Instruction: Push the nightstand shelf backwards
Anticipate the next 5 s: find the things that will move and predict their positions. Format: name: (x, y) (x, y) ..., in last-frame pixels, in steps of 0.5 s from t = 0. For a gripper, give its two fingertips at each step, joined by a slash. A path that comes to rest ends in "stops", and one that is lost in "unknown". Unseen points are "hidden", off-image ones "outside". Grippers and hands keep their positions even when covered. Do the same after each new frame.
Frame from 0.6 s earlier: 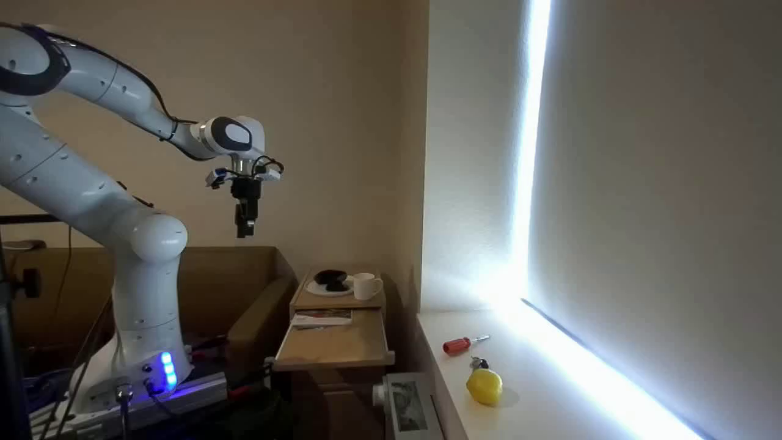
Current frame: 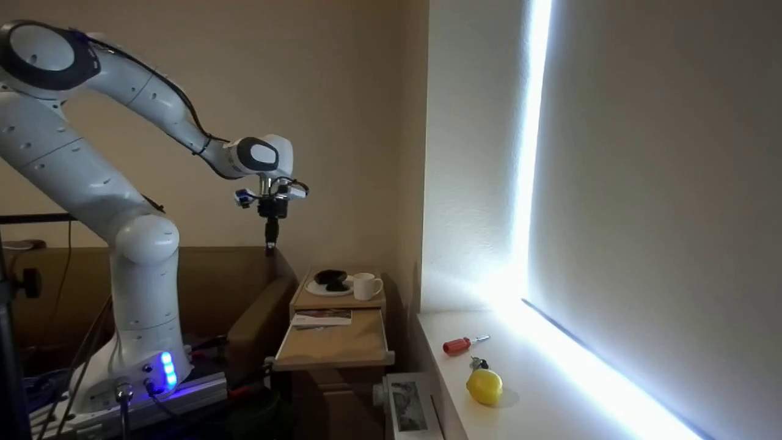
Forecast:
wooden pull-out shelf: (334, 337) (334, 337) (334, 337) (334, 337) (334, 337) (334, 337) (334, 337) (334, 330) (336, 319) (337, 312) (338, 307)
black robot gripper: (270, 249)/(272, 247) (289, 283)/(297, 278) (309, 317)/(322, 309) (329, 349)/(347, 341) (332, 360)/(350, 353) (331, 376)/(348, 368) (329, 383)/(347, 374) (331, 375)/(346, 365) (328, 358)/(335, 347) (327, 353)/(332, 342) (329, 347)/(334, 336)

